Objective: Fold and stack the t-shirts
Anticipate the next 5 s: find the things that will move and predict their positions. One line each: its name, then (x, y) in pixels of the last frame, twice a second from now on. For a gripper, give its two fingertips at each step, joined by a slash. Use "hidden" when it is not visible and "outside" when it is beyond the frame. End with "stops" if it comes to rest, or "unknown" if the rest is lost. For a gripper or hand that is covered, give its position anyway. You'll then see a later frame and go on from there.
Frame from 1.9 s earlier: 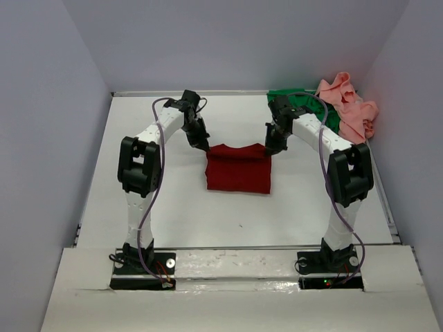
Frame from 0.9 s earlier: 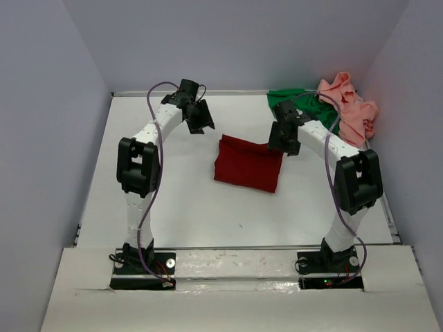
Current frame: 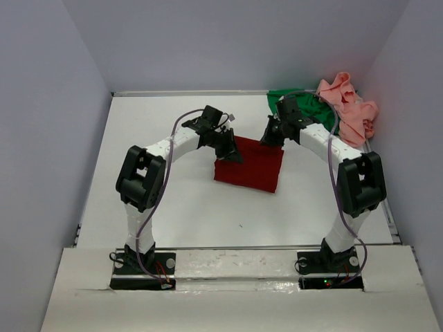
left gripper: (240, 163)/(243, 161) (244, 169)/(246, 168) (243, 175)/(246, 174) (241, 179)/(244, 177) (238, 181)/(241, 180) (237, 180)/(240, 179) (239, 155)/(242, 154) (231, 153)/(234, 151) (229, 154)/(232, 153) (227, 153)/(230, 151) (225, 151)/(227, 149)
right gripper: (261, 142)/(264, 145) (244, 145)/(247, 147) (241, 150)/(244, 152) (241, 147)/(244, 149) (244, 139)/(246, 141) (250, 117)/(253, 119) (260, 150)/(262, 152) (252, 176)/(255, 178) (244, 189)/(247, 191) stops

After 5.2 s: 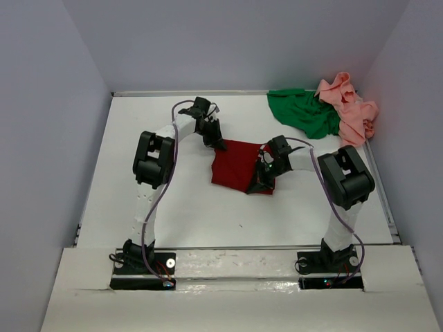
dark red folded t-shirt: (244, 166) (244, 166) (244, 166) (244, 166) (244, 166) (244, 164) (233, 155) (203, 140) (154, 125) (147, 123) (147, 123)
left gripper: (224, 150)/(226, 149) (211, 135)/(214, 133) (201, 146)/(211, 141) (210, 159)/(220, 152) (217, 156)/(224, 153) (219, 155)/(222, 153) (208, 149)/(211, 147) (179, 135)/(182, 133) (136, 122)/(140, 119) (142, 102)/(148, 98) (151, 114)/(157, 105)
right gripper: (246, 192)/(249, 194) (246, 192)/(249, 194) (246, 192)/(249, 194) (246, 192)/(249, 194) (245, 191)/(249, 194) (245, 184)/(253, 188) (248, 174)/(262, 177) (251, 172)/(264, 175) (253, 176)/(267, 179) stops

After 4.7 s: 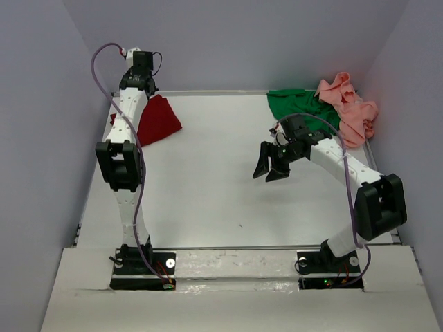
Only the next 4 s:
dark red folded t-shirt: (147, 123) (147, 123) (147, 123) (147, 123) (147, 121) (147, 115) (147, 111) stops
left gripper: (148, 99)/(156, 93) (152, 123)/(159, 113) (156, 148)/(161, 133) (146, 144)/(151, 130) (139, 141)/(144, 129) (132, 133)/(136, 124) (127, 127)/(131, 119) (129, 114)/(141, 102) (137, 132)/(156, 118)
right gripper: (253, 178)/(266, 182) (252, 177)/(264, 181) (251, 176)/(263, 180) (251, 176)/(263, 180) (251, 176)/(263, 180) (252, 177)/(264, 180) (252, 176)/(264, 179) (248, 169)/(261, 172) (244, 156)/(258, 159)

